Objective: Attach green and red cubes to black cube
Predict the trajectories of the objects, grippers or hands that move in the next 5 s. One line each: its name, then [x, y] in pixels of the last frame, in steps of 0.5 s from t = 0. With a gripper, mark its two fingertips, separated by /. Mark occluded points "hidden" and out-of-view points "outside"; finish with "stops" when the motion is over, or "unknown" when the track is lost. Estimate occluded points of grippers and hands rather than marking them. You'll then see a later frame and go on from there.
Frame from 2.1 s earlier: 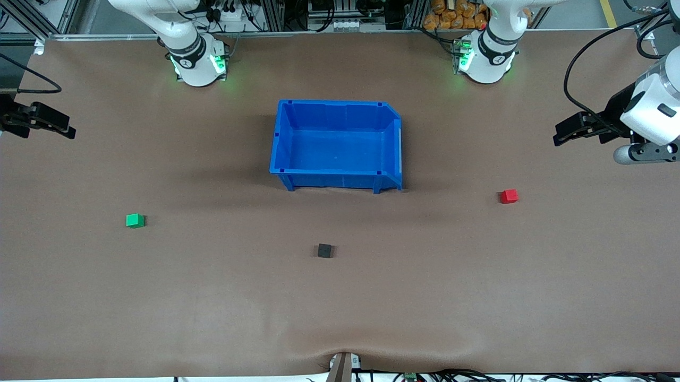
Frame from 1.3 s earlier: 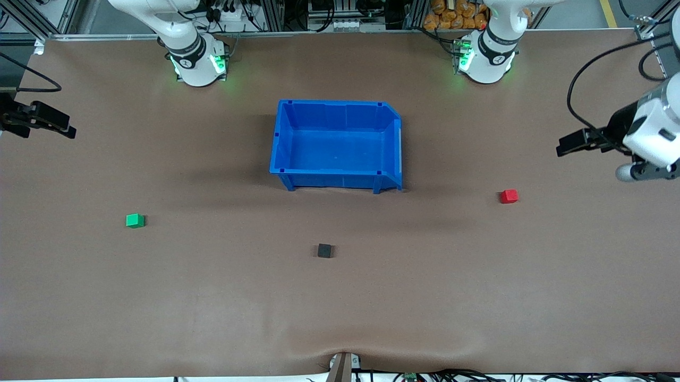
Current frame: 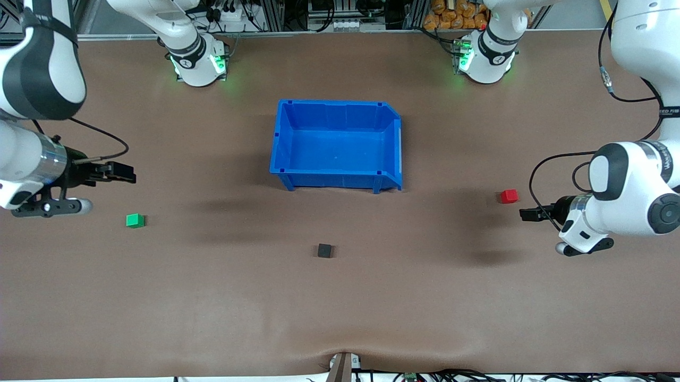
green cube: [135, 221] [135, 221] [135, 221] [135, 221] [135, 221] [135, 221] [135, 221] [134, 228] [145, 249] [189, 257] [218, 257]
red cube: [509, 196] [509, 196] [509, 196] [508, 199] [507, 207] [505, 215] [500, 224] [491, 233] [471, 246] [443, 260] [416, 265]
robot's left gripper: [523, 215]/[553, 209] [509, 212]/[536, 207] [499, 208]/[525, 203] [500, 202]/[516, 199] [504, 202]/[515, 200] [506, 217]/[516, 212] [497, 231]/[506, 224] [493, 239]/[502, 232] [471, 253]/[478, 243] [439, 268]/[441, 256] [418, 272]/[419, 260]
robot's right gripper: [97, 181]/[134, 178] [107, 205]/[140, 202] [108, 222]/[138, 218] [107, 224]/[136, 218] [109, 223]/[137, 216] [117, 222]/[144, 215] [125, 218]/[142, 214] [124, 222]/[136, 217] [141, 253]/[150, 243] [190, 261]/[195, 248] [215, 264]/[219, 250]

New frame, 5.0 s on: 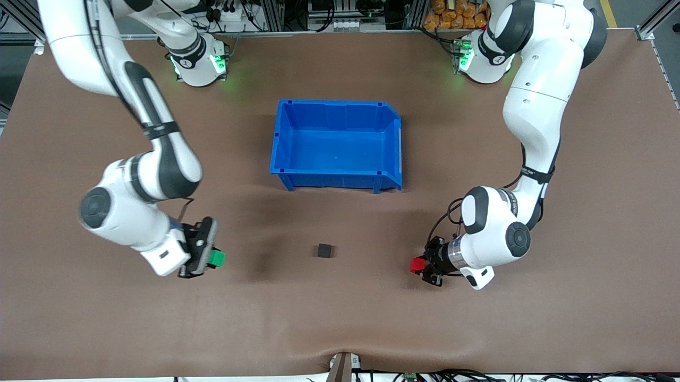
green cube: [216, 258] [241, 244] [253, 244] [253, 245] [255, 245] [254, 246] [254, 246] hidden hidden hidden hidden
red cube: [419, 265] [384, 261] [368, 256] [355, 252] [345, 250] [339, 248] stops
robot's left gripper: [418, 272]/[419, 260] [385, 268]/[385, 255] [367, 261]/[367, 249] [356, 258]/[355, 246] [345, 256]/[345, 244] [339, 254]/[340, 242] [339, 254]/[339, 242] [345, 264]/[344, 236] [383, 272]/[386, 242] [421, 269]/[434, 241] [470, 264]/[490, 238]
robot's right gripper: [212, 264]/[216, 250] [240, 253]/[243, 239] [244, 254]/[248, 241] [245, 252]/[249, 239] [245, 253]/[248, 239] [243, 253]/[247, 240] [253, 260]/[257, 247] [274, 257]/[278, 245] [297, 255]/[300, 243] [305, 255]/[308, 243] [309, 252]/[311, 240]

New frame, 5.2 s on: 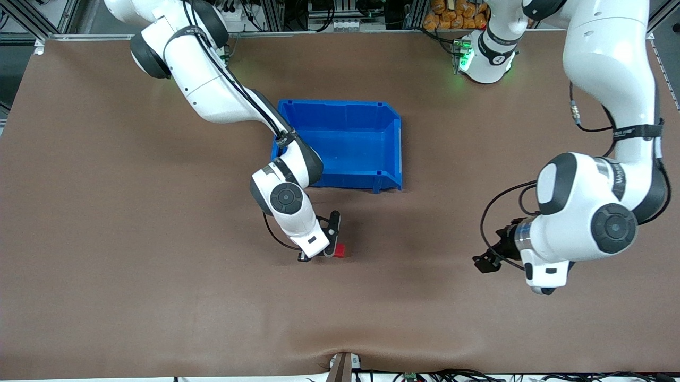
robot's left gripper: [479, 260]/[500, 235] [510, 254]/[535, 232] [532, 251]/[562, 233] [547, 246]/[581, 233] [558, 205]/[599, 198] [575, 139]/[621, 133] [600, 103]/[648, 100] [595, 97]/[643, 94] [599, 99]/[645, 97] [597, 108]/[643, 106] [600, 116]/[648, 113]
robot's right gripper: [310, 251]/[312, 240] [308, 255]/[314, 234] [270, 271]/[283, 244] [185, 277]/[210, 249] [80, 245]/[118, 218] [36, 175]/[84, 163] [31, 129]/[75, 131] stops

